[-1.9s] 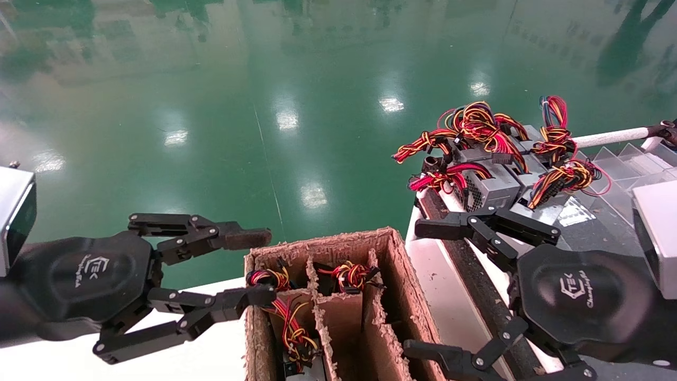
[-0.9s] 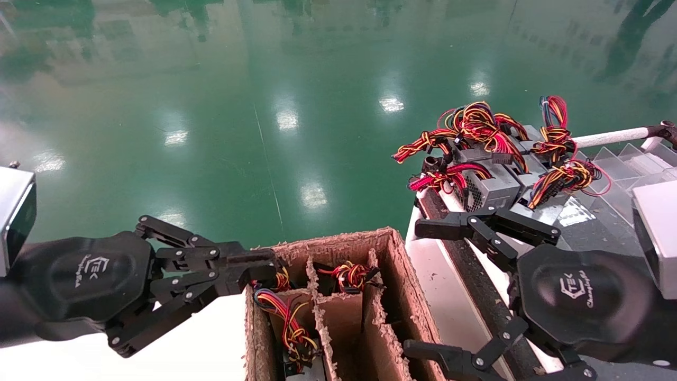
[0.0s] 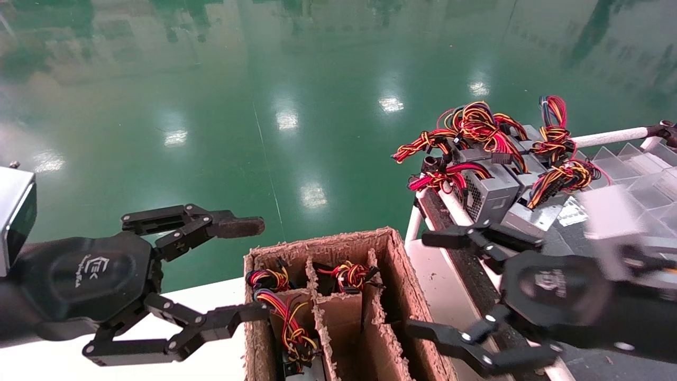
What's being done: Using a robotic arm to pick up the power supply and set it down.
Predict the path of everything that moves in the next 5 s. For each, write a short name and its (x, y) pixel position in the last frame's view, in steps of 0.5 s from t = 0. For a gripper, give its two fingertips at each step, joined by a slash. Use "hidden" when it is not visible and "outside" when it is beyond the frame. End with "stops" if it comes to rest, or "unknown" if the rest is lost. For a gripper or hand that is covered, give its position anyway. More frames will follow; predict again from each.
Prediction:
gray power supply with colored cables: (303, 373) (303, 373) (303, 373) (303, 373) (303, 373) (303, 373) (303, 373) (303, 369) (302, 350) (365, 279) (443, 197)
robot's left gripper: (270, 298)/(269, 233) (258, 320)/(259, 219) (254, 327)/(255, 215) stops
robot's right gripper: (404, 325)/(414, 255) (349, 350)/(363, 291) (293, 377)/(311, 315) (271, 369)/(294, 314) (261, 364)/(284, 316) (257, 357)/(275, 322) (261, 345)/(269, 330) (267, 329)/(270, 324) (277, 284)/(279, 280) (318, 197)/(320, 194) (442, 53)/(443, 52)

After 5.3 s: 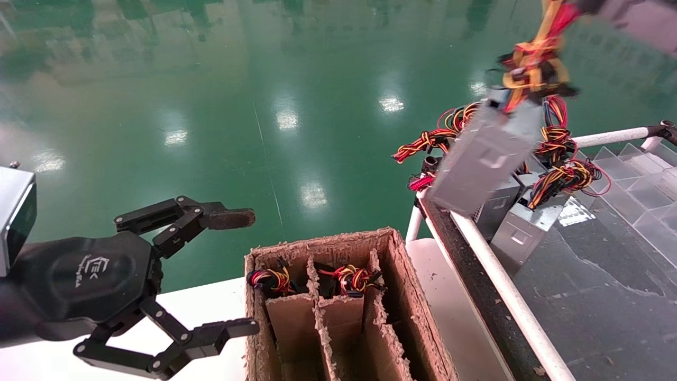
gray power supply with colored cables: (491, 148) (521, 182) (552, 215) (571, 230) (572, 219) (572, 222) (574, 228) stops
robot's right gripper: outside outside (664, 104)/(666, 103) (575, 135)/(577, 134) (549, 128)/(551, 128) (551, 144)/(553, 143) (557, 147)/(560, 147) (564, 151)/(572, 149) (572, 150)/(591, 143) (579, 137)/(603, 124) (541, 153)/(563, 128)

